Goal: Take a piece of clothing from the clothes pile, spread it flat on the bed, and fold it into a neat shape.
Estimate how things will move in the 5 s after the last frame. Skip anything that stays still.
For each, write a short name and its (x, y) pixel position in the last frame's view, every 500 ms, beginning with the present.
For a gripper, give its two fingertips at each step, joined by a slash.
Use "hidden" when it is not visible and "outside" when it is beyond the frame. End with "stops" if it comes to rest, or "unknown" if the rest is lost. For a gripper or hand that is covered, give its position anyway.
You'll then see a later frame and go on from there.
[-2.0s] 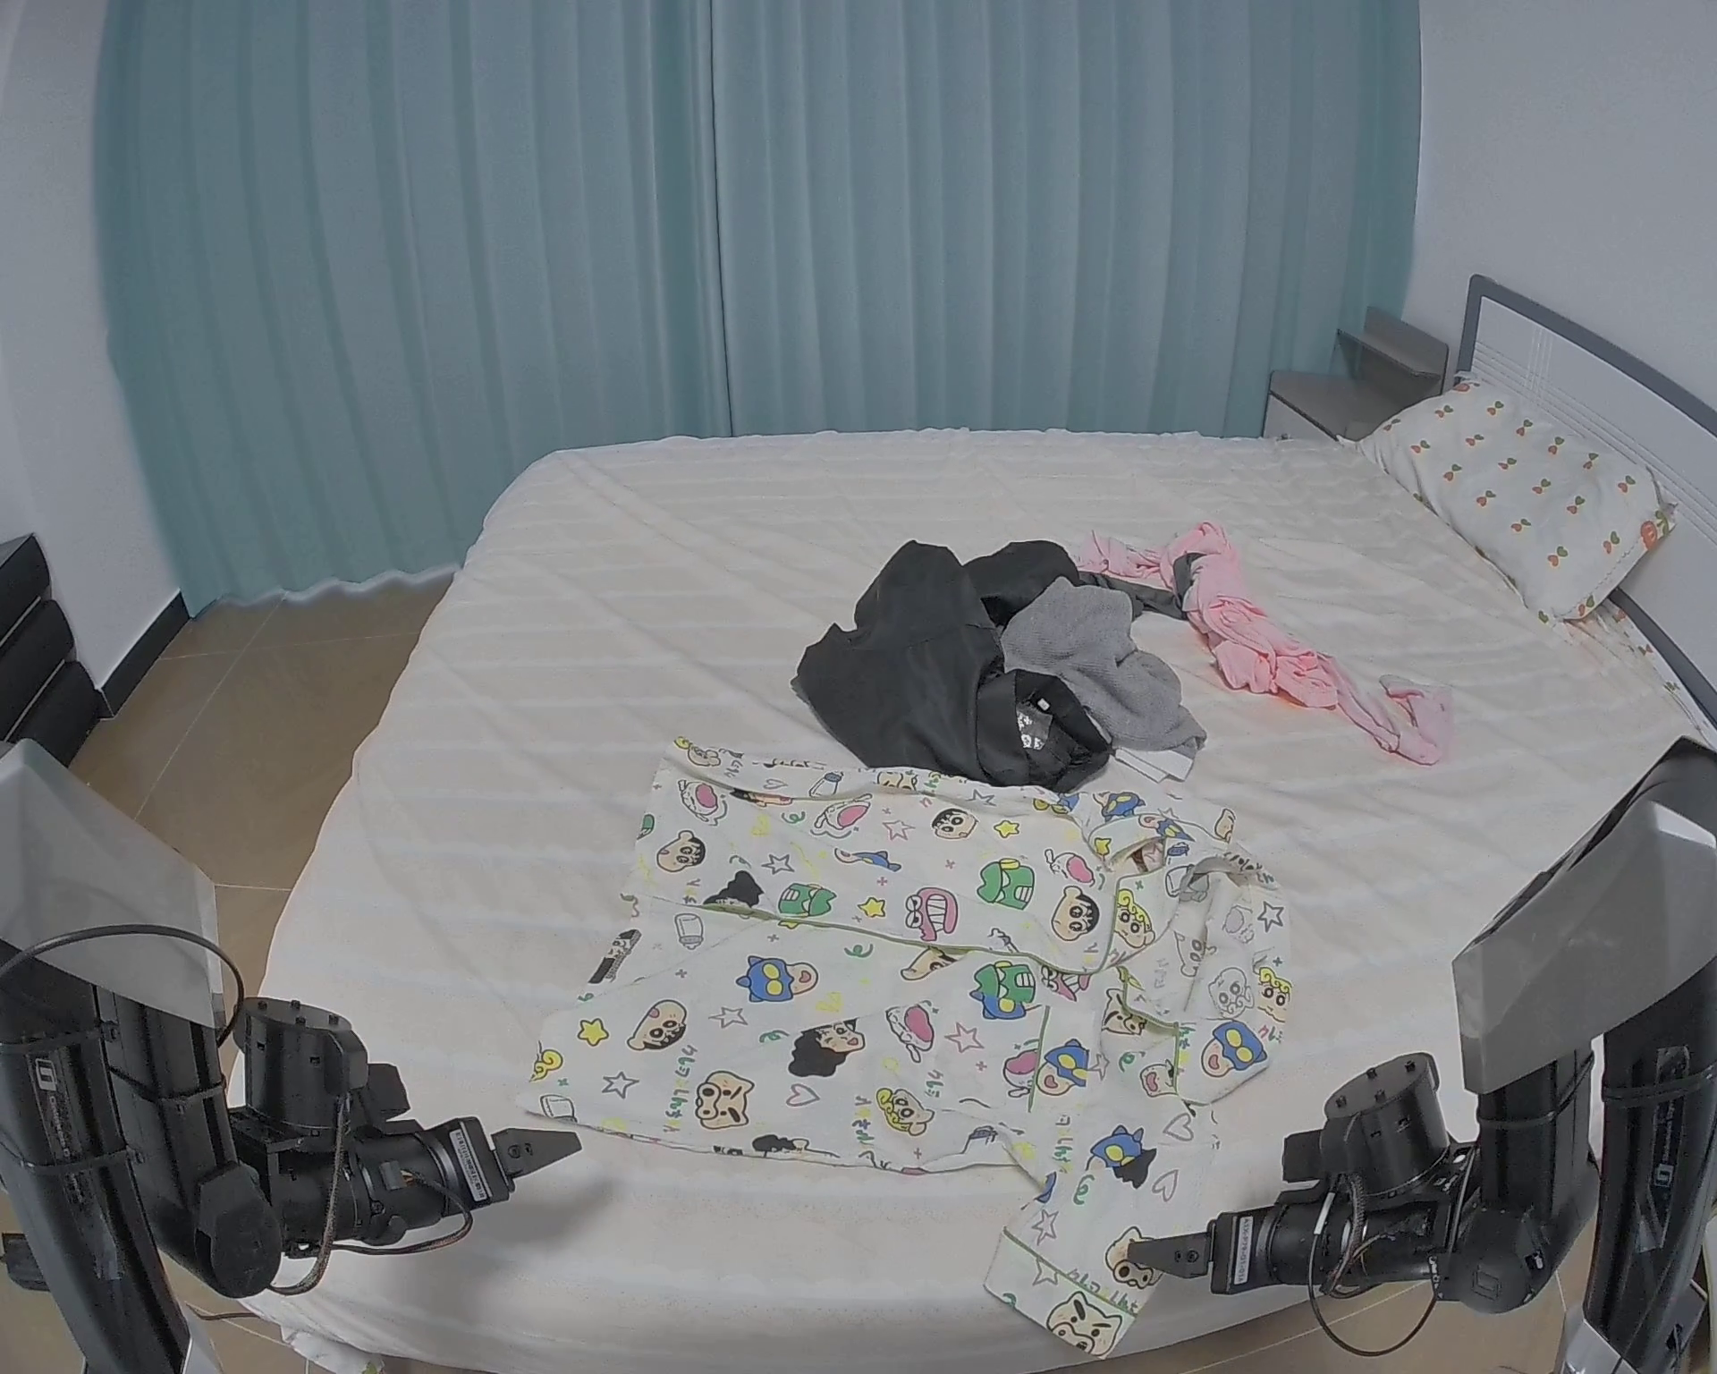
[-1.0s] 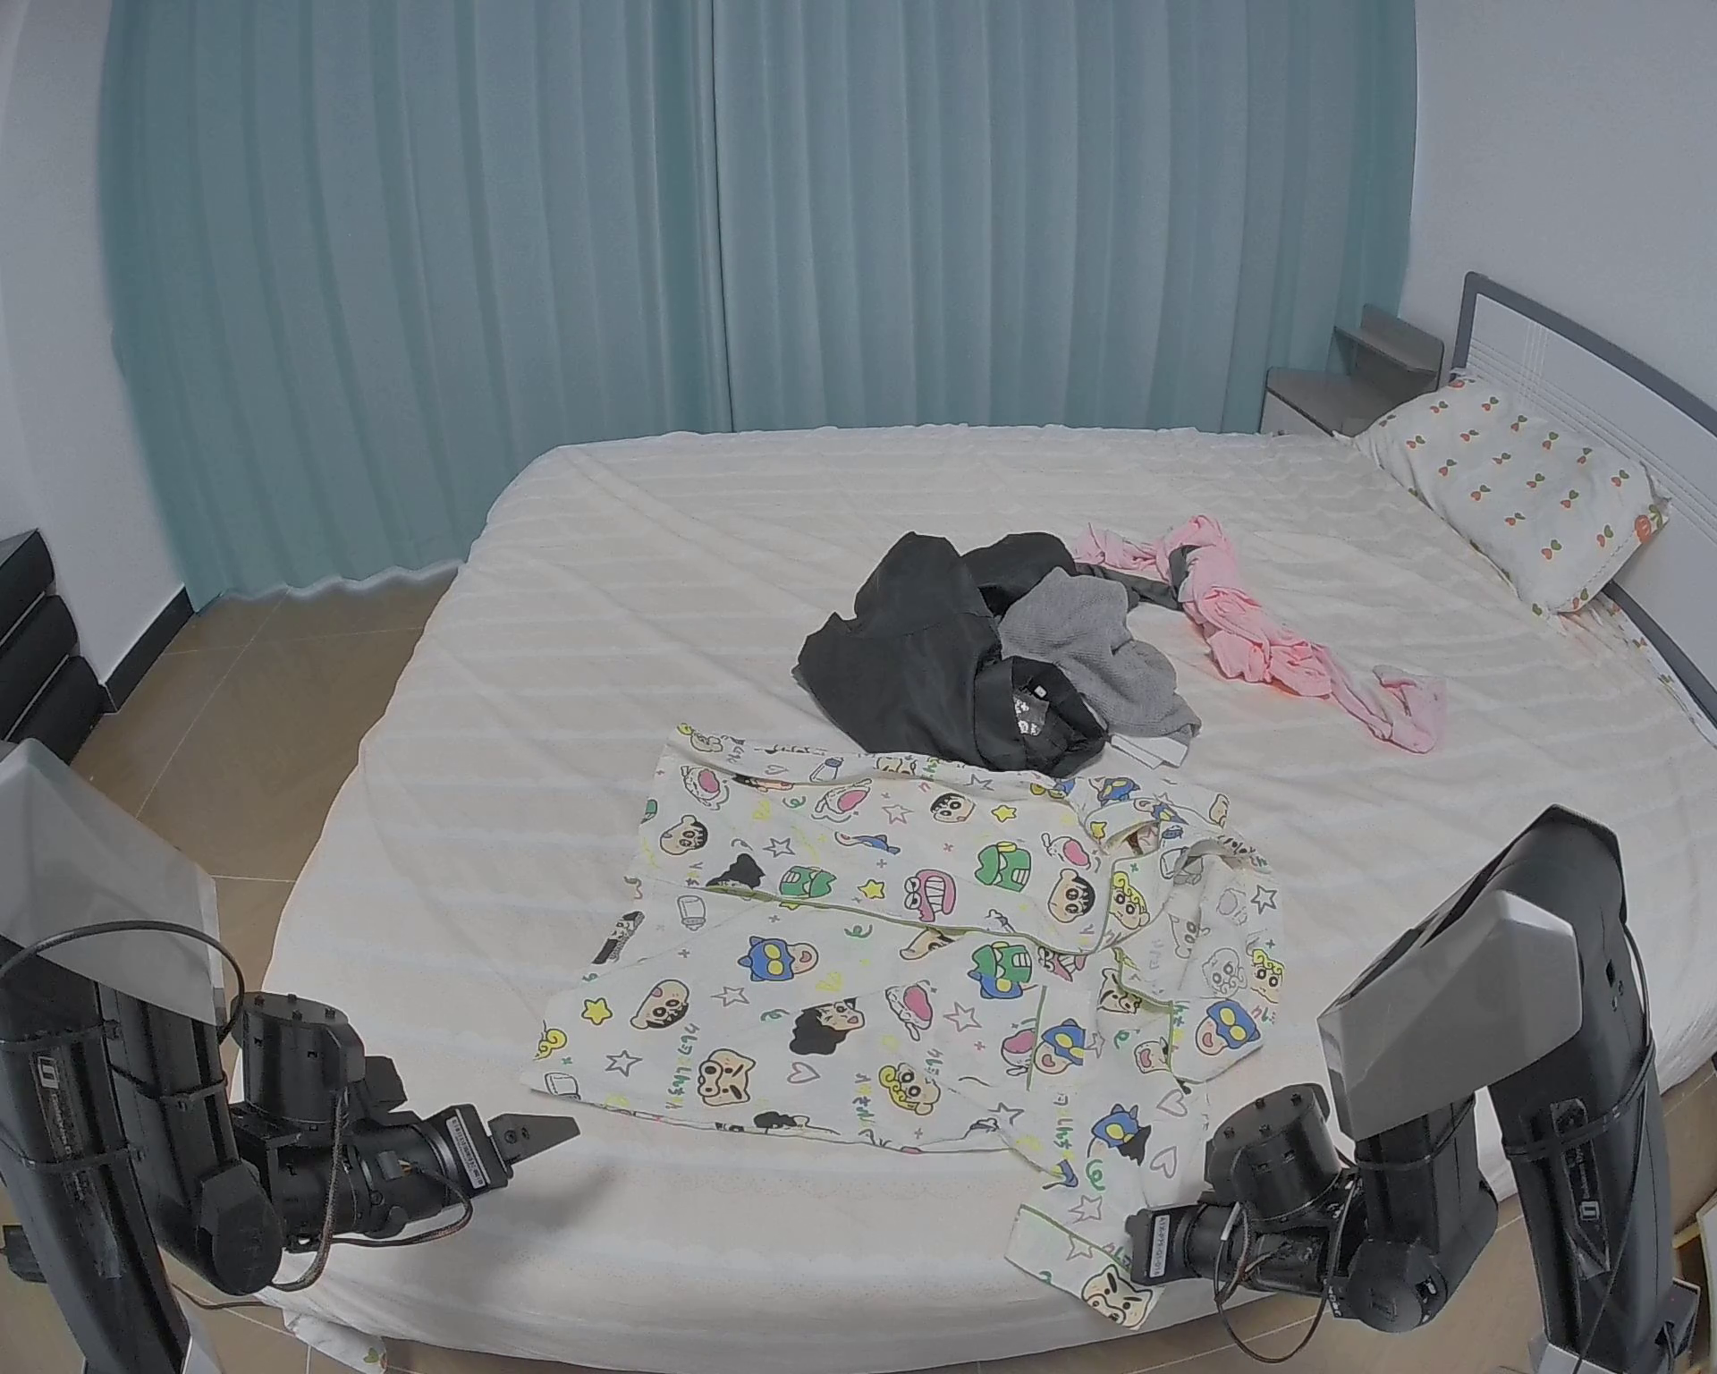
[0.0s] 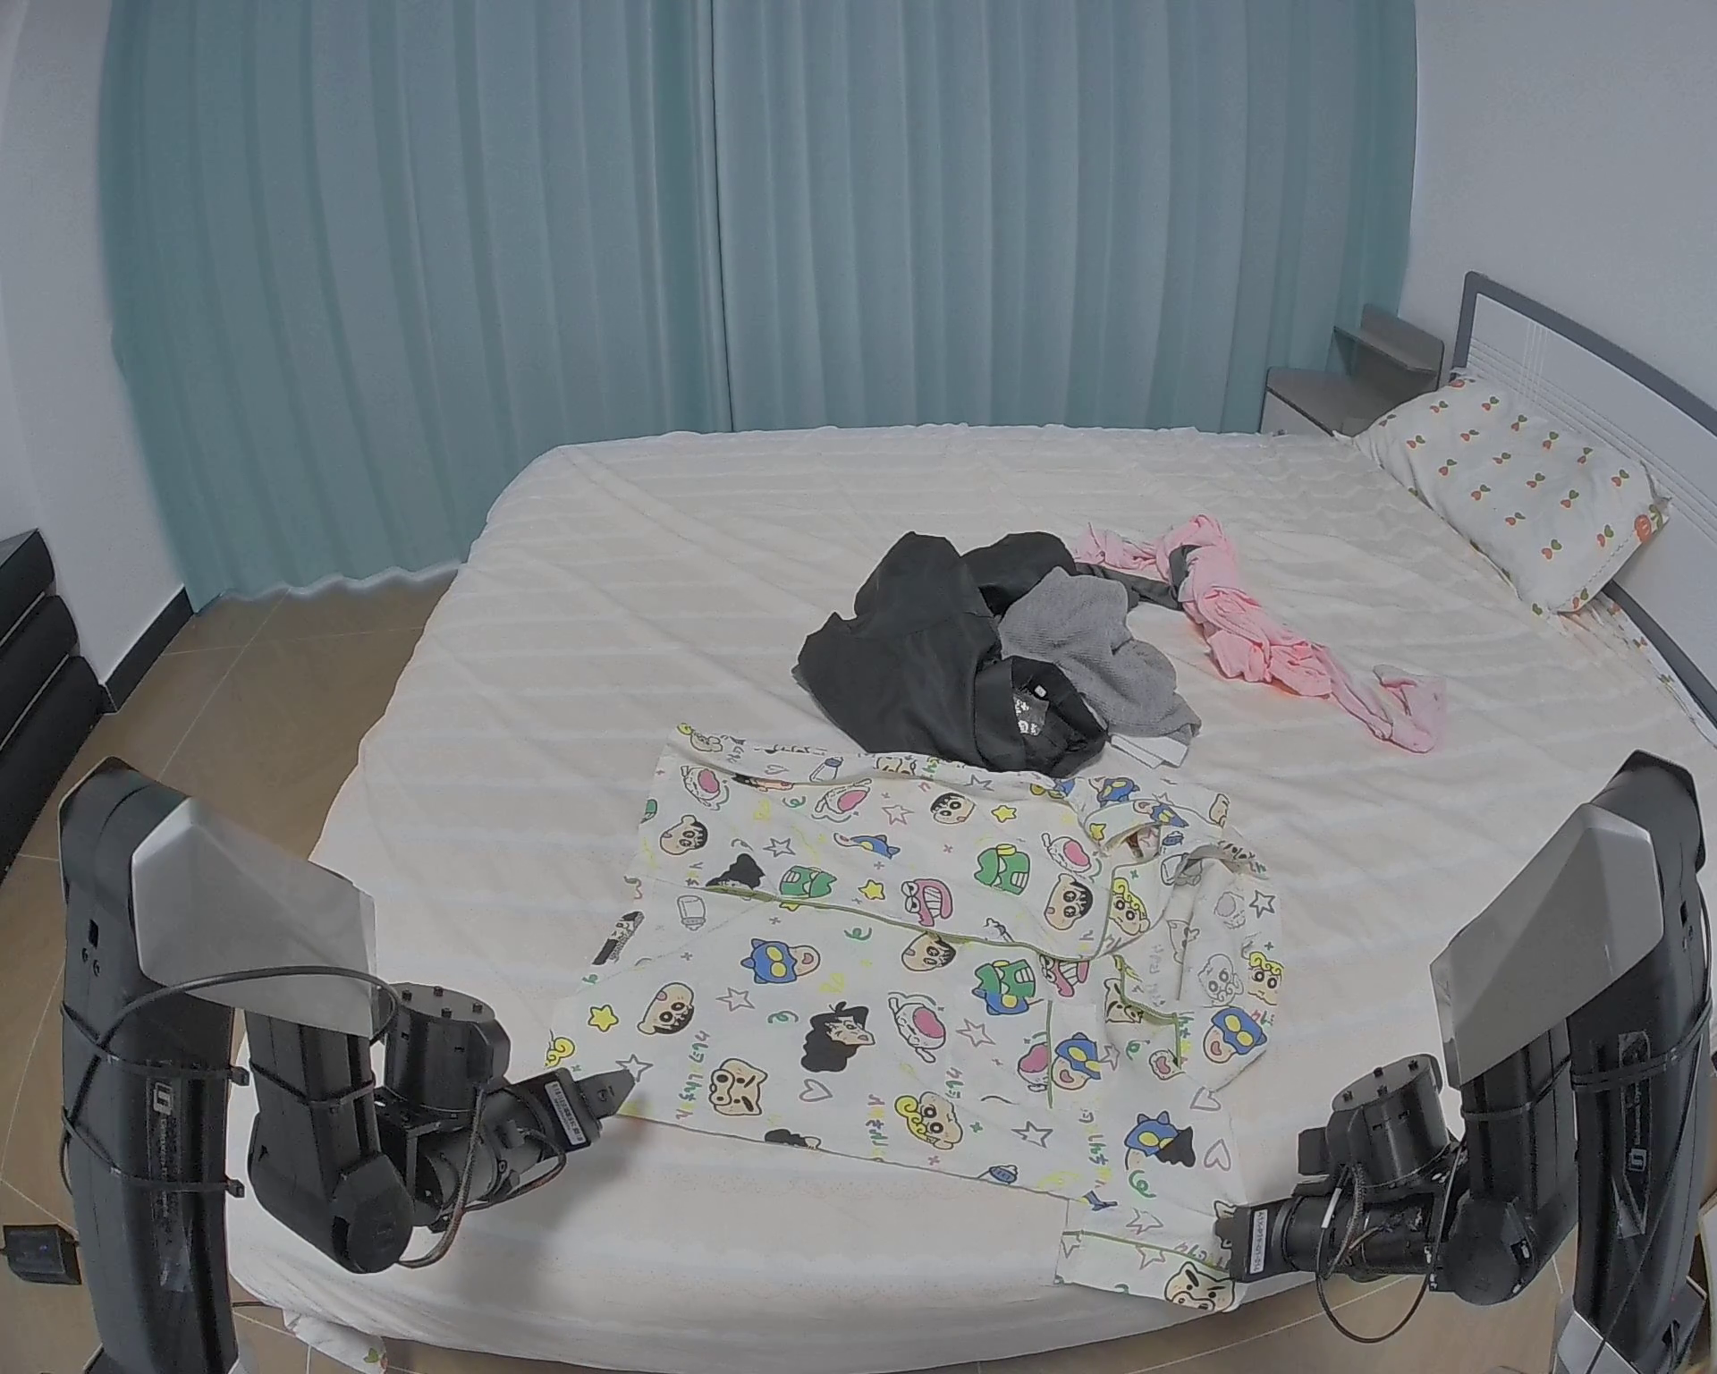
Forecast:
white cartoon-print shirt: (947, 974) (946, 975) (944, 977) (929, 981) (918, 985) (917, 986) (912, 993) (906, 1004) (900, 1017) (893, 1030) (893, 1030)
robot's left gripper: (521, 1111)/(625, 1077) (547, 1085)/(618, 1062) (566, 1096)/(572, 1095) (532, 1156)/(538, 1155) (532, 1153)/(538, 1152) (532, 1152)/(537, 1151) (529, 1161)/(534, 1160) (506, 1218)/(512, 1218) (501, 1251)/(510, 1251) (448, 1196)/(559, 1171) (486, 1101)/(540, 1009)
robot's right gripper: (1223, 1223)/(1229, 1222) (1220, 1218)/(1226, 1216) (1230, 1225)/(1235, 1224) (1252, 1229)/(1257, 1228) (1206, 1240)/(1263, 1223) (1133, 1248)/(1238, 1211) (1193, 1233)/(1198, 1231) (1218, 1237)/(1224, 1235) (1222, 1257)/(1237, 1250) (1197, 1197)/(1304, 1176) (1213, 885)/(1290, 934)

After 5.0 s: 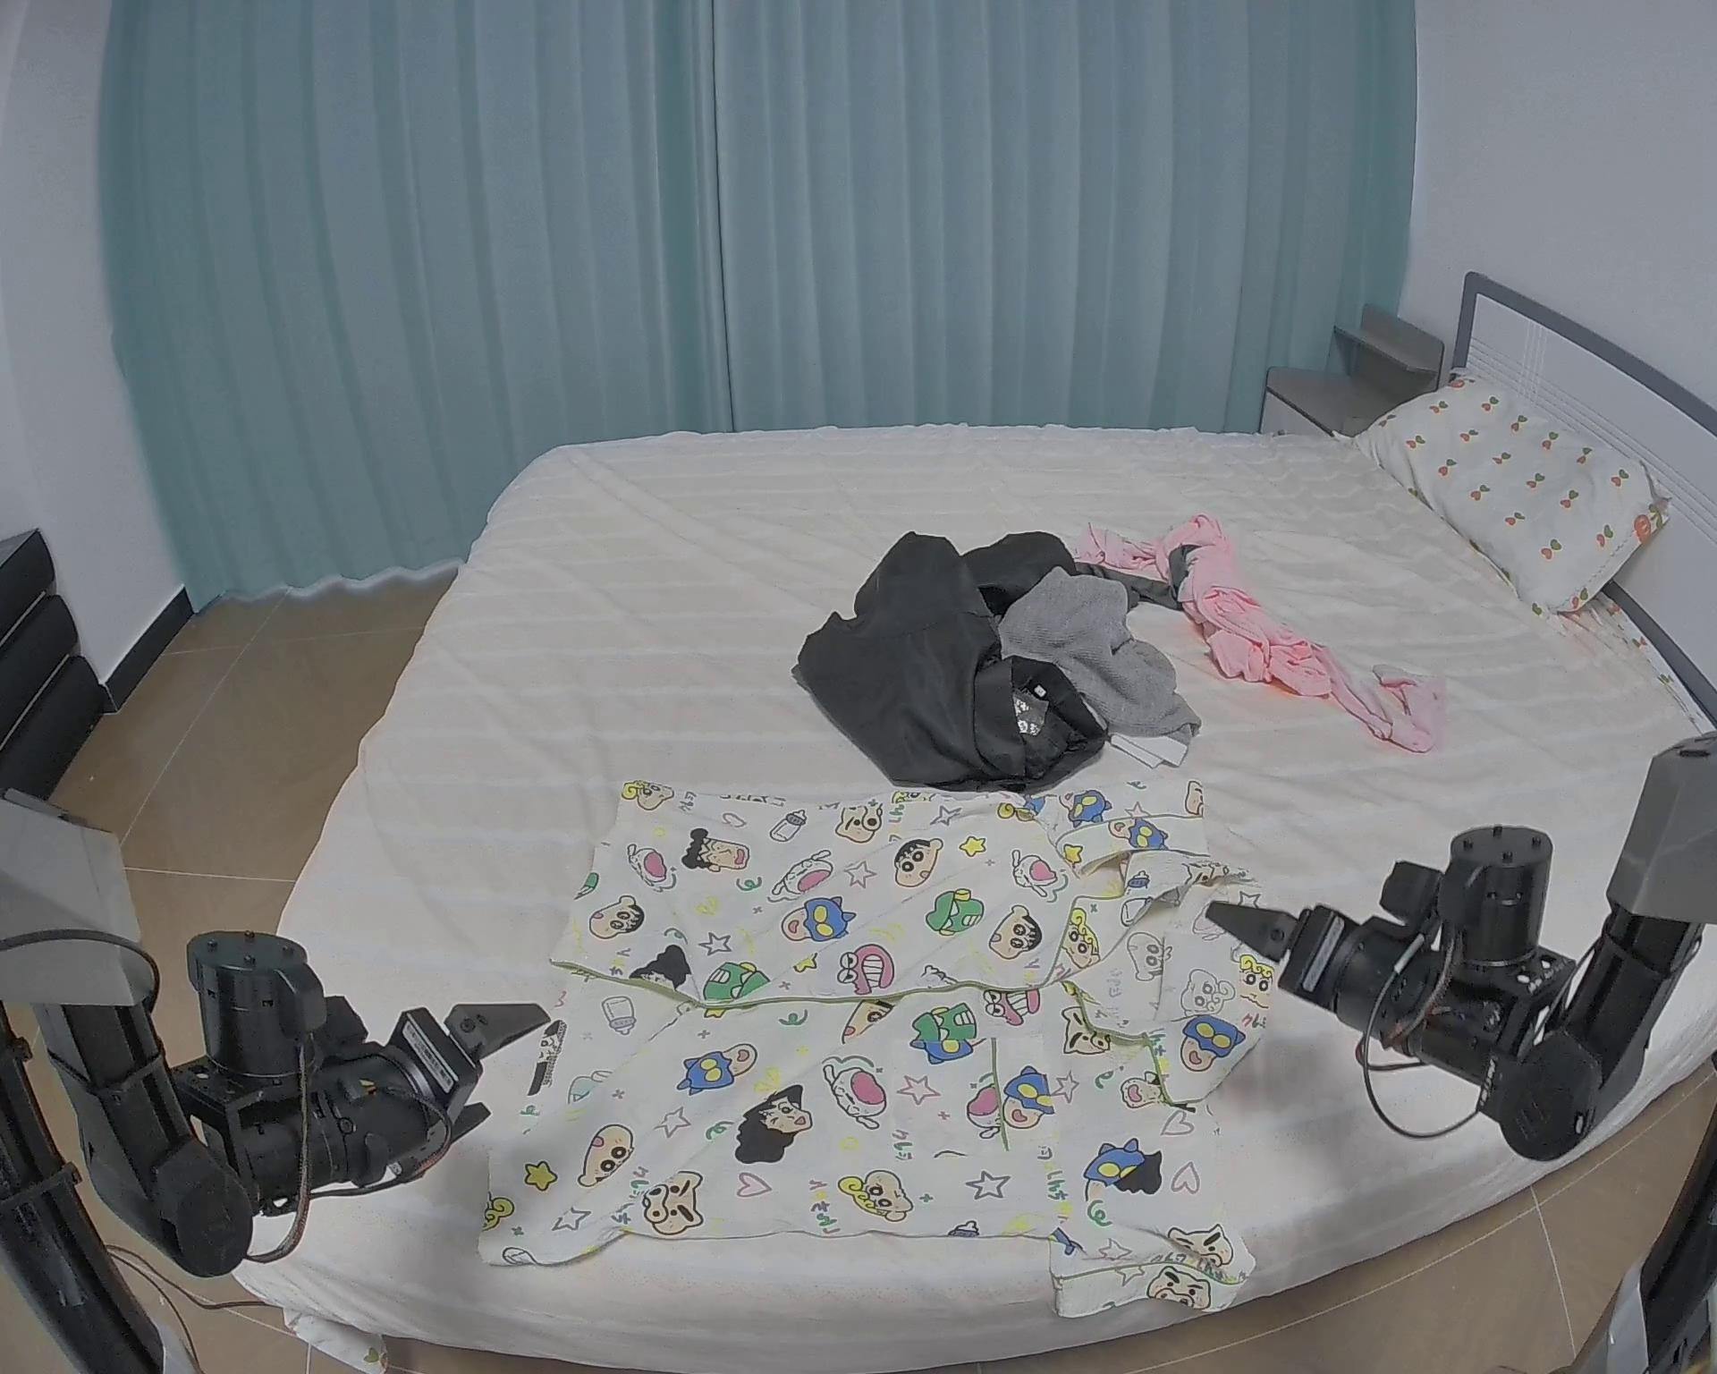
white cartoon-print shirt: (893, 1030) (893, 1030) (893, 1050) (893, 1082) stops
robot's left gripper: (486, 1101)/(540, 1009) (511, 1079)/(551, 976) (519, 1085)/(560, 983) (526, 1097)/(569, 997) (529, 1102)/(574, 1002) (529, 1112)/(575, 1013) (528, 1117)/(574, 1019) (523, 1132)/(570, 1034) (523, 1135)/(570, 1037) (523, 1134)/(570, 1037) (533, 1144)/(582, 1049)
robot's right gripper: (1213, 885)/(1290, 934) (1240, 884)/(1315, 935) (1230, 872)/(1301, 928) (1231, 841)/(1297, 906) (1118, 815)/(1182, 886) (1095, 860)/(1162, 926) (1088, 837)/(1157, 904) (1114, 678)/(1164, 758) (1133, 669)/(1184, 744) (1233, 823)/(1295, 884) (1227, 975)/(1295, 1002)

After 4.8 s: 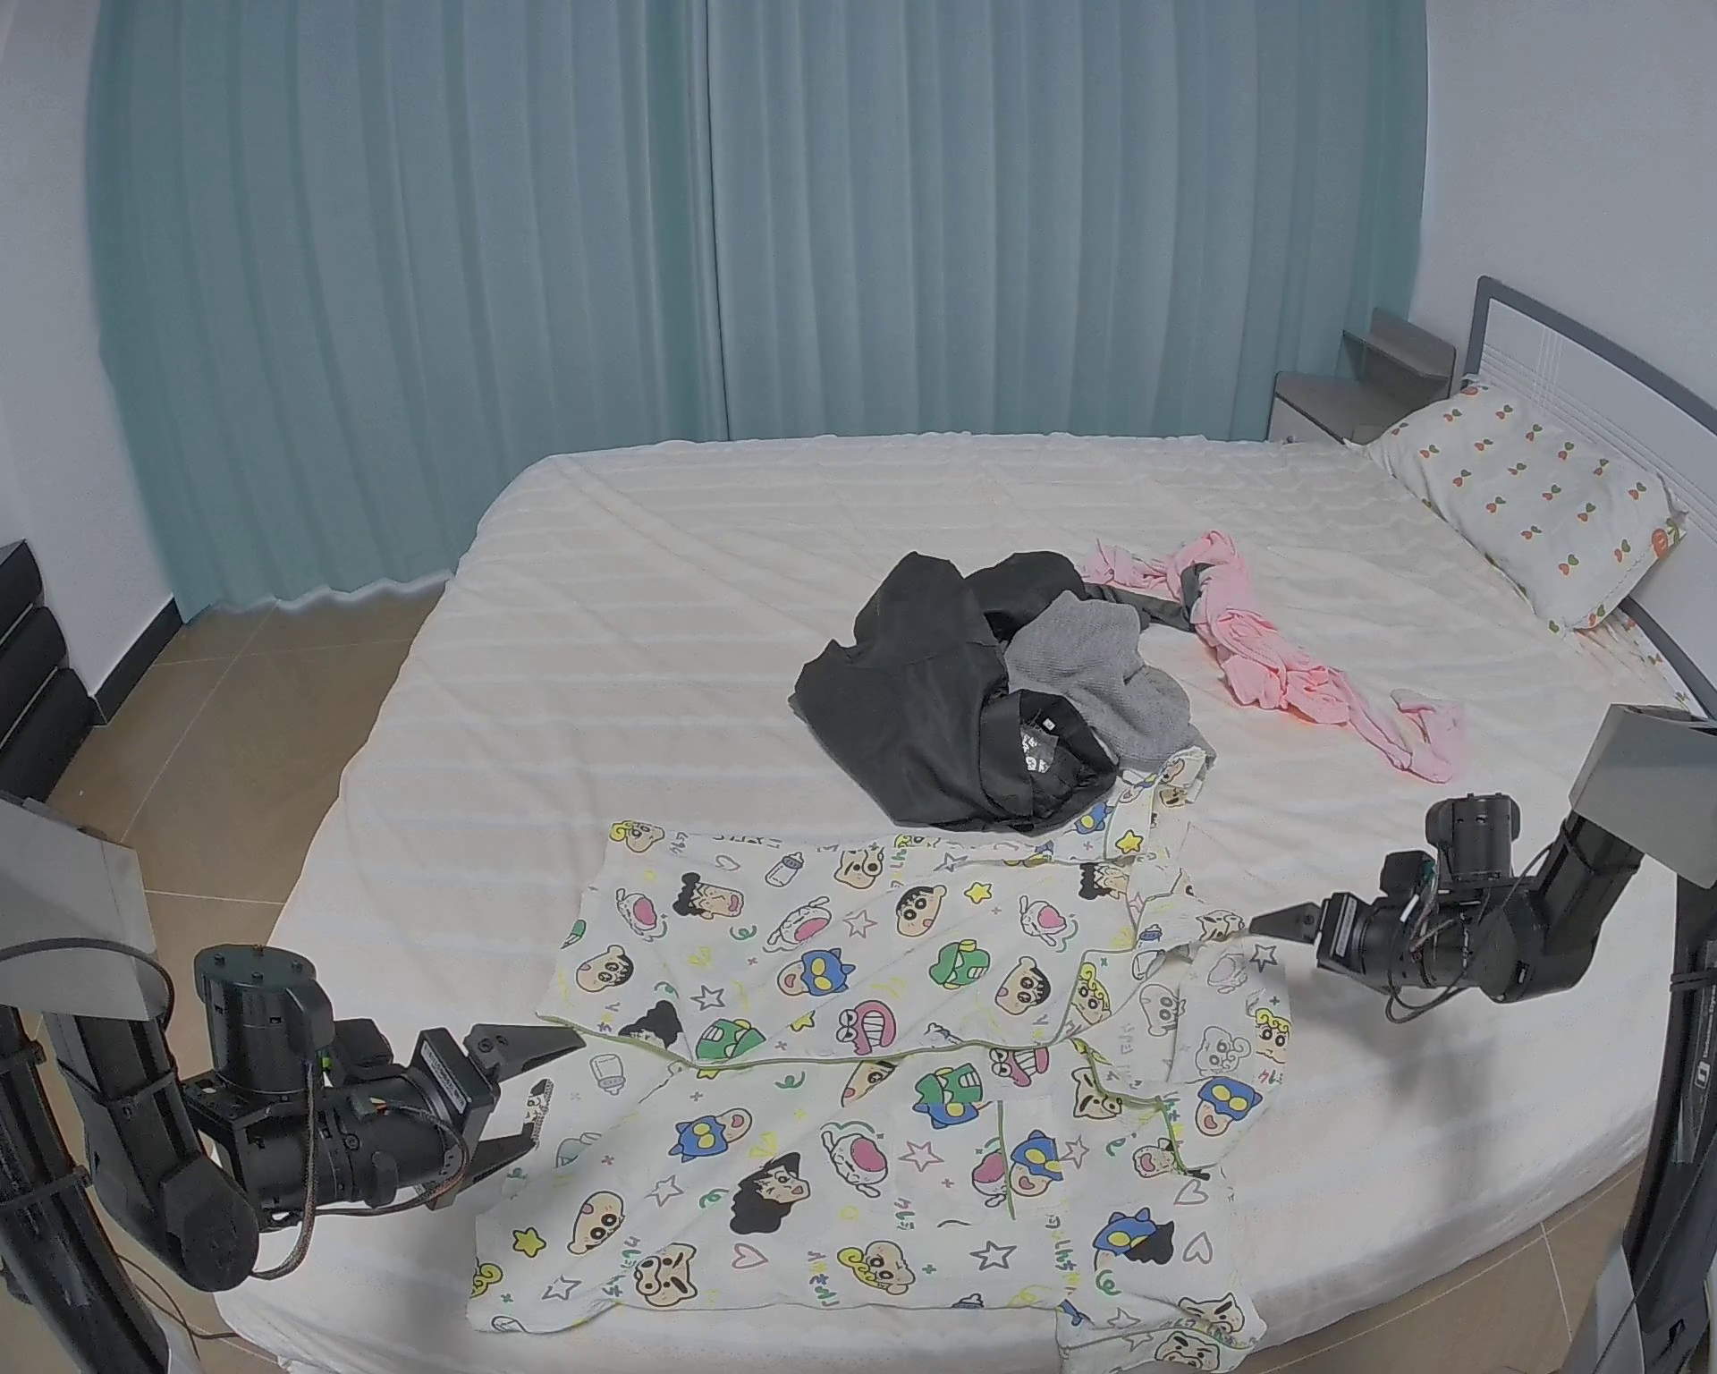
white cartoon-print shirt: (896, 1076) (896, 1076) (896, 1076) (906, 1076) (925, 1075) (947, 1074) (969, 1073) (964, 1048) (960, 1022) (957, 1005) (955, 993)
robot's left gripper: (530, 1141)/(578, 1045) (534, 1144)/(583, 1049) (534, 1144)/(583, 1049) (533, 1148)/(583, 1054) (532, 1152)/(582, 1058) (529, 1156)/(590, 1074) (533, 1169)/(600, 1097) (538, 1176)/(607, 1105) stops
robot's right gripper: (1250, 940)/(1316, 972) (1206, 998)/(1278, 1020) (1230, 1019)/(1243, 1021) (1300, 1028)/(1304, 1028) (1359, 1030)/(1363, 1030) (1371, 1023)/(1375, 1023) (1398, 1000)/(1402, 1000) (1350, 1010)/(1426, 1020) (1275, 1118)/(1357, 1108) (1160, 1172)/(1258, 1149) (1132, 1188)/(1229, 1171)

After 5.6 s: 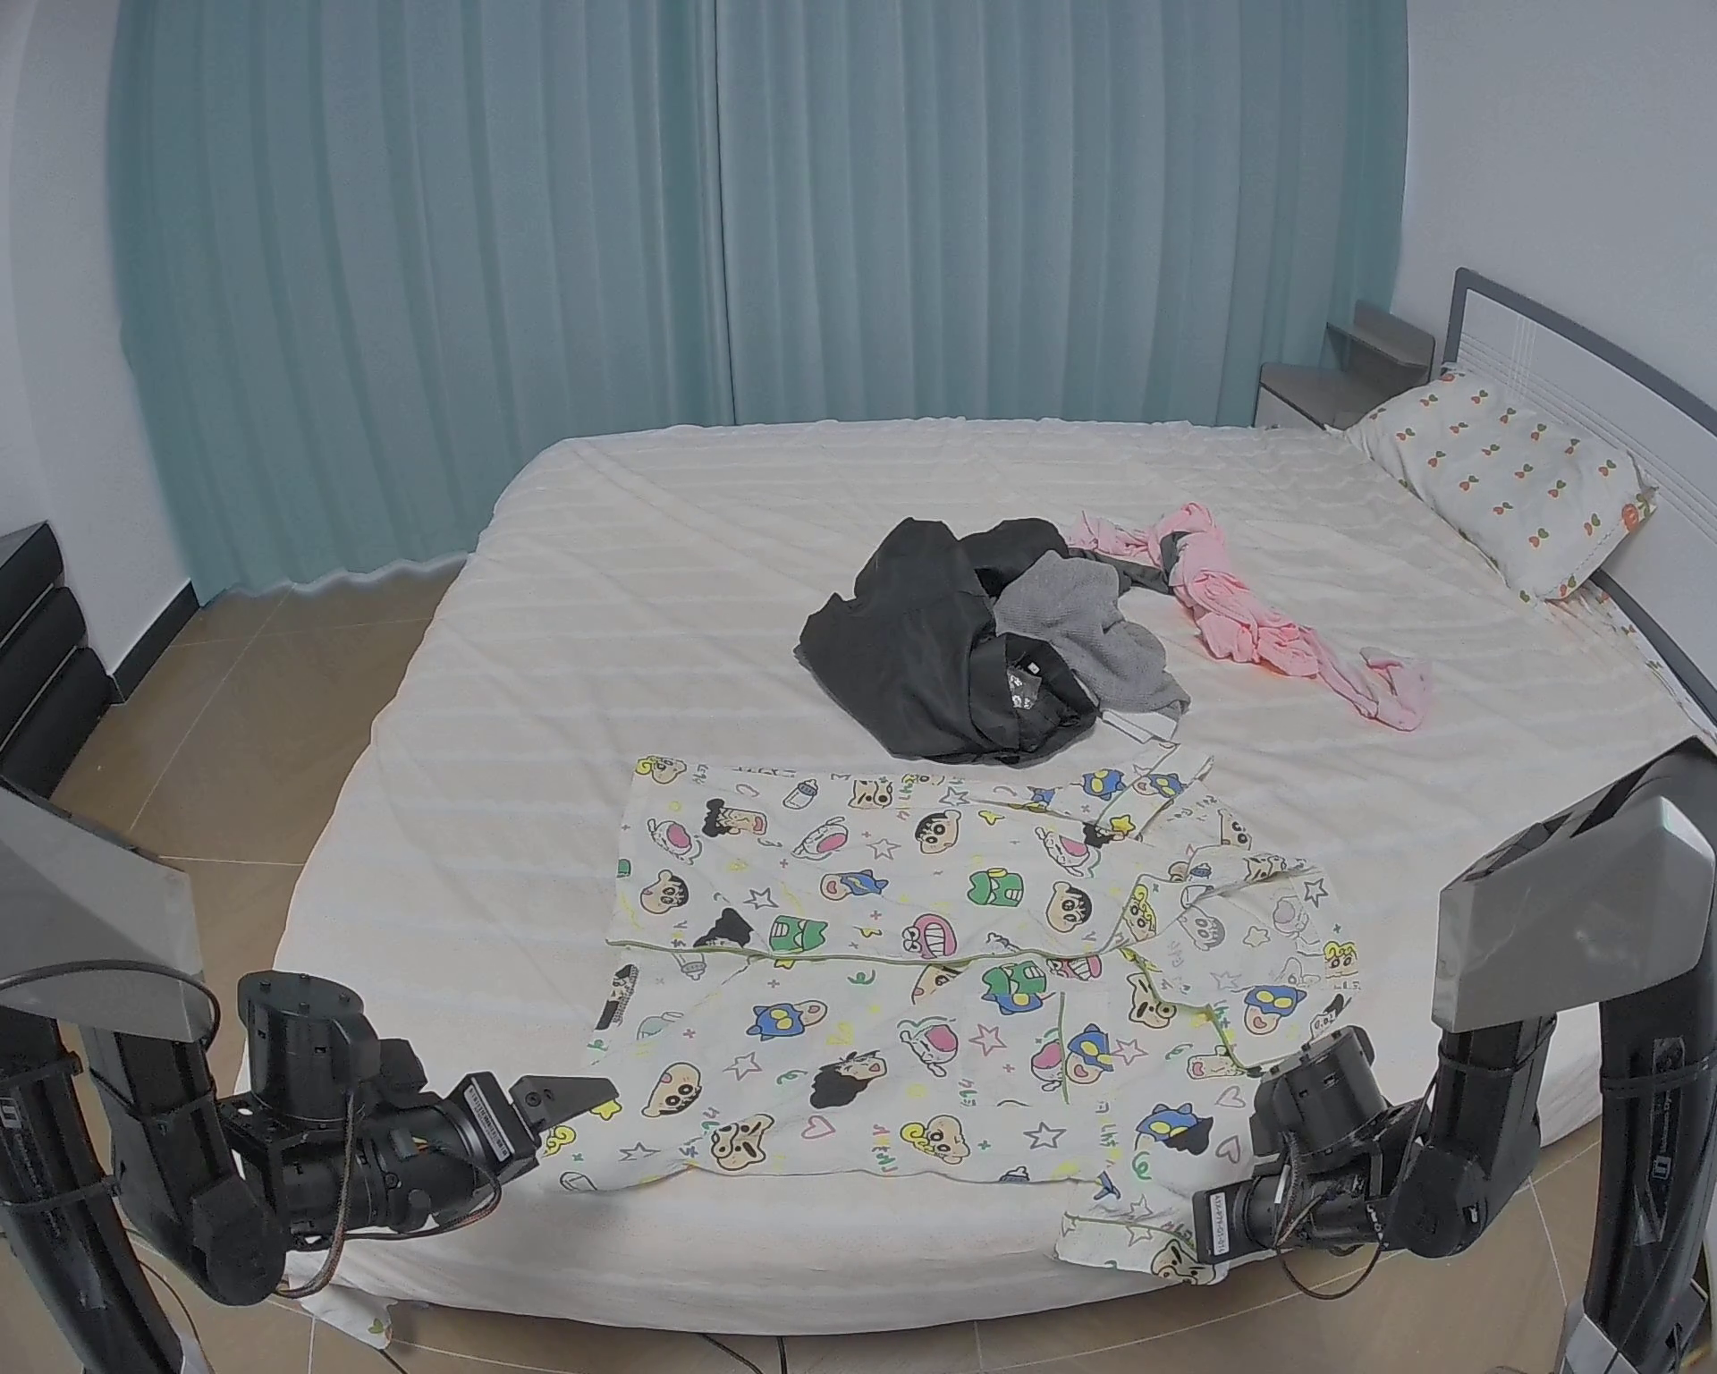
white cartoon-print shirt: (952, 980) (958, 984) (965, 991) (969, 993) (970, 999) (973, 1037) (976, 1081) (976, 1087) (979, 1079) (979, 1076) (976, 1055)
robot's left gripper: (531, 1154)/(610, 1089) (500, 1180)/(614, 1164) (506, 1208)/(622, 1198) (502, 1217)/(612, 1189) (542, 1173)/(632, 1115) (556, 1151)/(638, 1085) (557, 1156)/(639, 1089) (558, 1162)/(638, 1091) (551, 1171)/(631, 1100) stops
robot's right gripper: (1209, 1210)/(1214, 1209) (1250, 1222)/(1255, 1220) (1287, 1244)/(1292, 1242) (1257, 1262)/(1346, 1225) (1235, 1011)/(1339, 1012) (1152, 789)/(1232, 853) (1106, 840)/(1181, 905) (1086, 813)/(1150, 888) (1107, 708)/(1150, 793) (1124, 697)/(1169, 781) (1148, 712)/(1215, 785)

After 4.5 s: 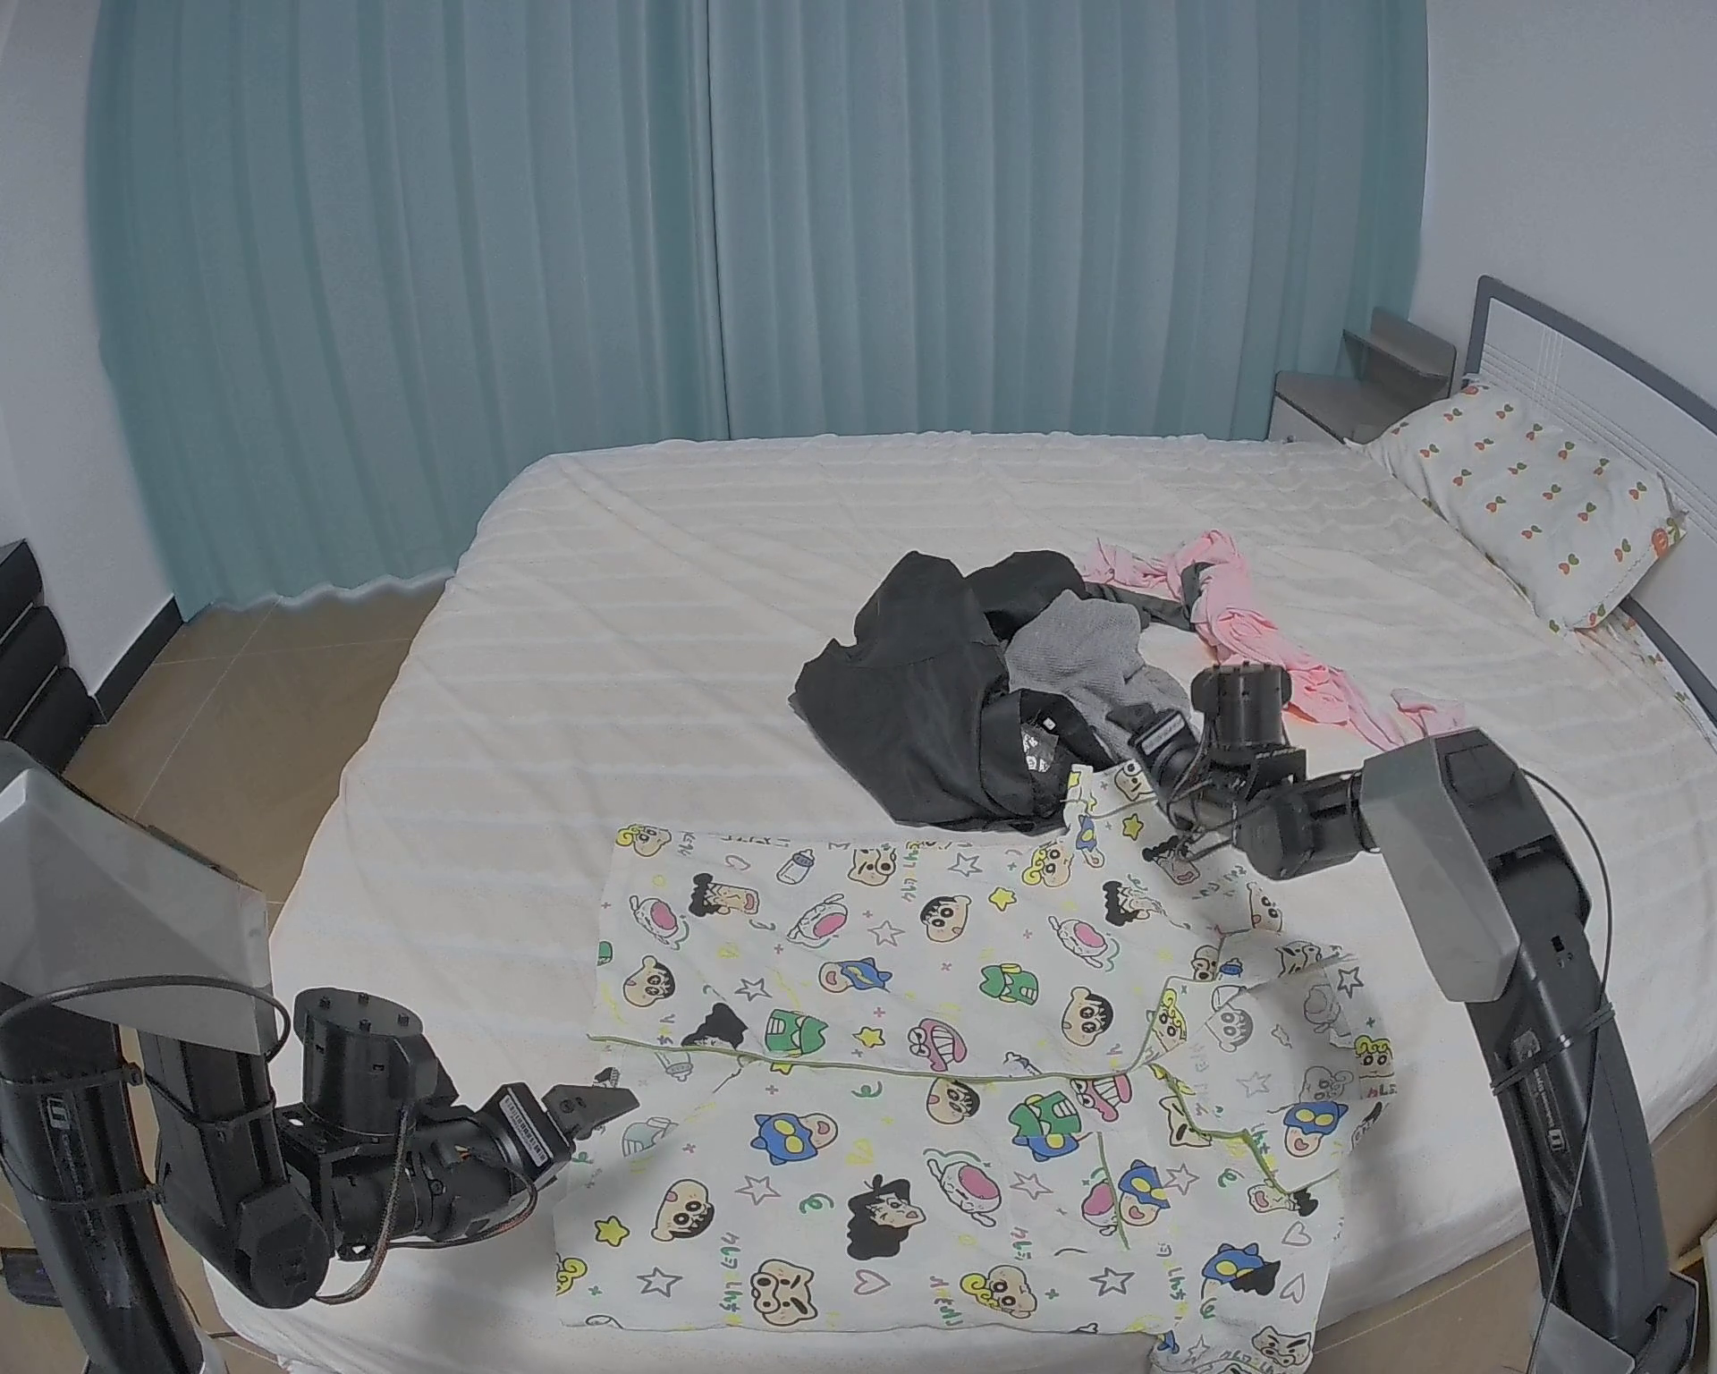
white cartoon-print shirt: (979, 1076) (976, 1055) (969, 999) (965, 953) (963, 947) (963, 947) (963, 946) (962, 945) (961, 945) (959, 952) (957, 963)
robot's left gripper: (551, 1174)/(630, 1104) (549, 1179)/(628, 1110) (544, 1183)/(626, 1117) (534, 1155)/(642, 1135) (576, 1147)/(688, 1140) (649, 1125)/(654, 1125) (638, 1117)/(644, 1117) (634, 1114)/(639, 1113) (624, 1119)/(630, 1118) (614, 1144)/(620, 1144) (608, 1173)/(613, 1173)
robot's right gripper: (1124, 697)/(1169, 781) (1148, 712)/(1215, 785) (1212, 899)/(1297, 942) (1266, 1110)/(1352, 1104) (1263, 1129)/(1349, 1113) (1247, 1177)/(1334, 1149) (1197, 1195)/(1288, 1159) (1186, 1171)/(1277, 1135) (1222, 1131)/(1226, 1129) (1244, 1153)/(1248, 1152) (1255, 1171)/(1258, 1170)

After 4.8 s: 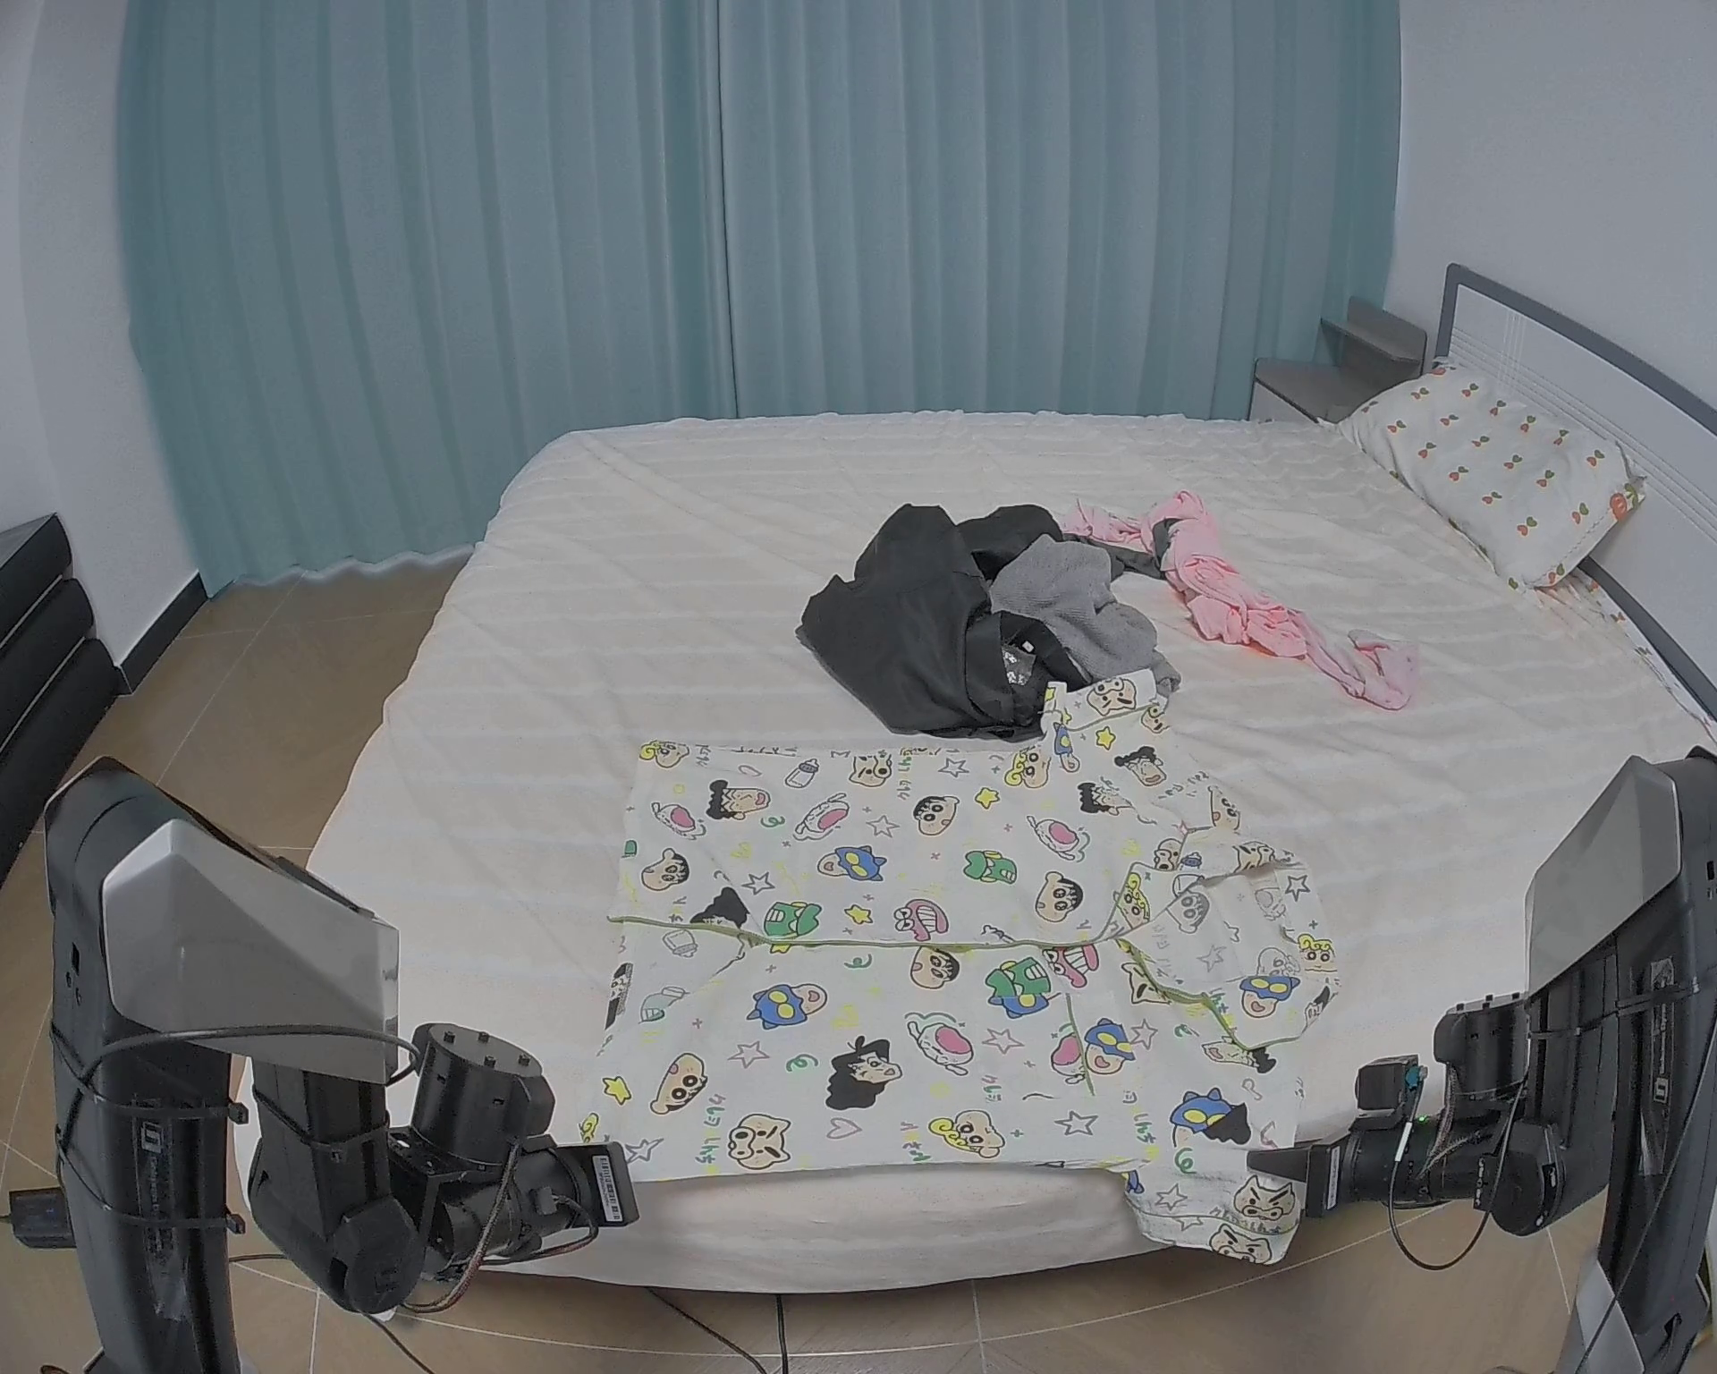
white cartoon-print shirt: (958, 958) (955, 971) (956, 973) (957, 974) (961, 951) (966, 912) (970, 887) (973, 891) (979, 894) (975, 886) (959, 886)
robot's left gripper: (609, 1167)/(615, 1166) (605, 1194)/(611, 1194) (602, 1206)/(608, 1206) (607, 1192)/(613, 1192) (630, 1051)/(635, 1050) (641, 941)/(646, 939) (618, 869)/(623, 866) (581, 912)/(587, 909) (569, 944)/(574, 941) (611, 872)/(616, 869) (624, 833)/(629, 830)
robot's right gripper: (1254, 1160)/(1258, 1159) (1256, 1182)/(1259, 1180) (1255, 1182)/(1258, 1180) (1261, 1165)/(1264, 1164) (1281, 1070)/(1284, 1069) (1286, 982)/(1289, 982) (1296, 953)/(1299, 953) (1320, 977)/(1323, 977) (1340, 996)/(1343, 995) (1321, 933)/(1324, 933) (1274, 911)/(1277, 911)

